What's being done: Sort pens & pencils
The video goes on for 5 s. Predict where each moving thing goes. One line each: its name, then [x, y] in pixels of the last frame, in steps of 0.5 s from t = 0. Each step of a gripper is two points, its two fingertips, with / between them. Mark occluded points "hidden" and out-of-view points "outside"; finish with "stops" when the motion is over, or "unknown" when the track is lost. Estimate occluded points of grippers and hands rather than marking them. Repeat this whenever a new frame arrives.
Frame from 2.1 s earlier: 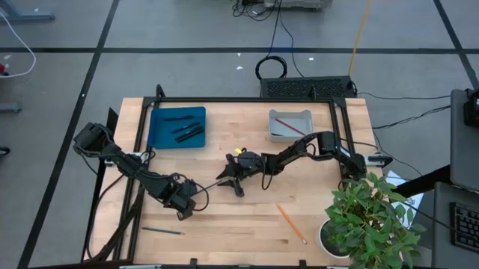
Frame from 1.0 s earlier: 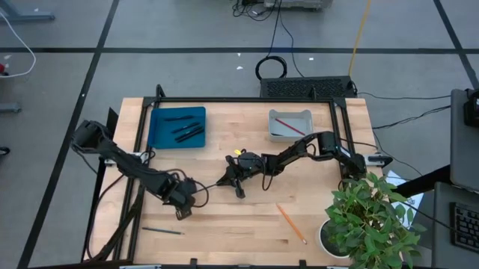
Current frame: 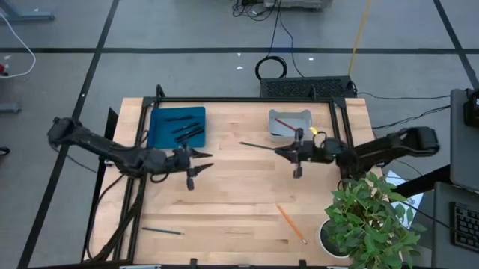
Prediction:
dark pencil: [260, 147] [265, 149] [285, 117] [289, 125] [289, 129] [287, 129] stops
robot's left gripper: [213, 155]/[214, 163] [210, 152]/[210, 159] [210, 152]/[210, 159] [210, 152]/[210, 160] [210, 152]/[210, 160] [210, 152]/[210, 160] [210, 166]/[208, 173] [209, 151]/[210, 158] [210, 155]/[210, 162] [204, 198]/[203, 205] [186, 227]/[185, 234]
robot's right gripper: [274, 150]/[274, 150] [279, 151]/[279, 151] [294, 126]/[294, 125] [300, 132]/[301, 131] [300, 135]/[302, 133] [289, 139]/[292, 131] [280, 162]/[279, 153] [277, 166]/[276, 156] stops

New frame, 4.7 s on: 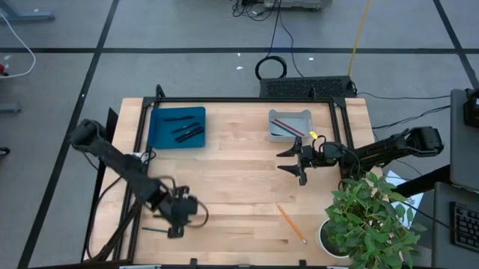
grey pencil: [163, 231] hidden hidden hidden hidden [189, 220] [209, 196] [218, 185] [225, 174] [233, 163] [237, 156]
robot's left gripper: [193, 214]/[192, 222] [185, 229]/[184, 237] [183, 230]/[182, 238] [182, 233]/[182, 234] [187, 230]/[187, 230] [207, 214]/[207, 214] [231, 196]/[231, 196] [238, 186]/[238, 186] [238, 178]/[238, 178] [242, 157]/[242, 157] [237, 155]/[237, 155]

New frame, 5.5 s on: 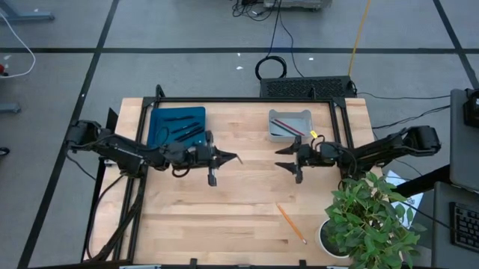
grey pencil: [237, 156] [238, 156] [238, 157] [238, 157] [239, 157] [265, 151] [295, 144] [294, 141] [291, 130] [289, 122] [290, 121]
robot's left gripper: [237, 155]/[237, 155] [237, 154]/[237, 154] [237, 155]/[237, 155] [237, 155]/[237, 155] [237, 154]/[237, 157] [212, 144]/[214, 157] [200, 144]/[202, 154] stops
robot's right gripper: [275, 163]/[275, 153] [247, 165]/[247, 155] [236, 167]/[237, 157] [237, 164]/[237, 161] [237, 163]/[237, 162] [262, 154]/[262, 153] [288, 148]/[288, 147] [283, 148]/[283, 148] [285, 124]/[285, 123] [293, 123]/[293, 123] [300, 127]/[301, 126]

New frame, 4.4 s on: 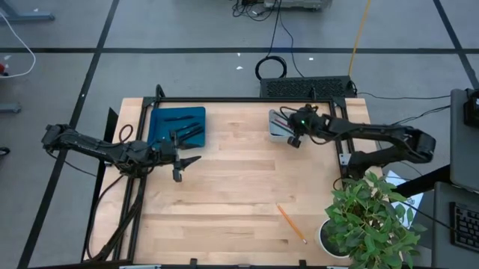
orange pencil: [291, 223] [291, 223] [291, 223] [291, 223] [291, 223] [291, 223] [291, 223] [291, 223] [291, 223] [296, 217] [295, 210]
robot's right gripper: [291, 123]/[291, 123] [300, 127]/[300, 126] [298, 128]/[301, 121] [277, 129]/[280, 119] [262, 168]/[261, 156] [262, 169]/[261, 158] [267, 184]/[267, 175] [275, 200]/[277, 191] [276, 209]/[279, 200] [278, 205]/[279, 200] [278, 200]/[278, 200]

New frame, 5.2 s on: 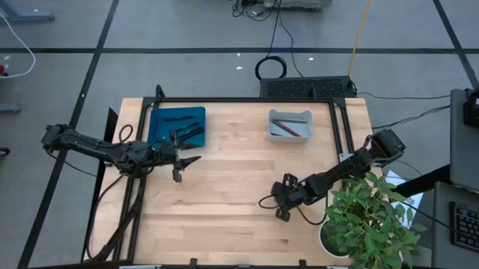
orange pencil: [293, 207] [266, 185] [258, 177] [249, 165] [249, 162] [249, 162] [248, 137] hidden hidden hidden [294, 129]
robot's left gripper: [200, 146]/[202, 156] [200, 146]/[202, 156] [200, 146]/[202, 156] [205, 150]/[205, 161] [213, 150]/[214, 161] stops
robot's right gripper: [275, 198]/[275, 197] [256, 180]/[256, 180] [247, 175]/[247, 175] [242, 164]/[242, 164] [245, 155]/[245, 155] [245, 155]/[245, 155] [240, 133]/[240, 133] [255, 106]/[255, 106] [269, 114]/[269, 114] [277, 118]/[277, 118] [279, 117]/[282, 111]

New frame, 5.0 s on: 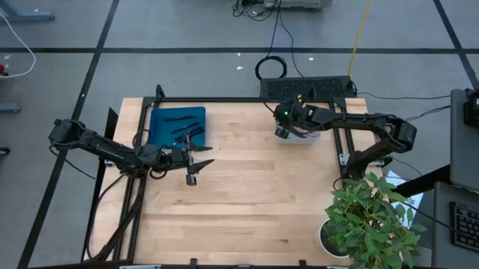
robot's left gripper: [213, 149]/[214, 160] [213, 148]/[214, 159] [199, 135]/[201, 145] [188, 139]/[188, 139] [194, 150]/[194, 150] [191, 149]/[191, 149] [192, 157]/[192, 157] stops
robot's right gripper: [279, 117]/[282, 111] [267, 127]/[269, 118] [262, 140]/[263, 137] [262, 147]/[262, 147] [262, 148]/[262, 148] [262, 149]/[262, 149] [263, 151]/[263, 151] [281, 146]/[281, 146] [292, 147]/[292, 147] [290, 148]/[290, 148] [294, 152]/[294, 152]

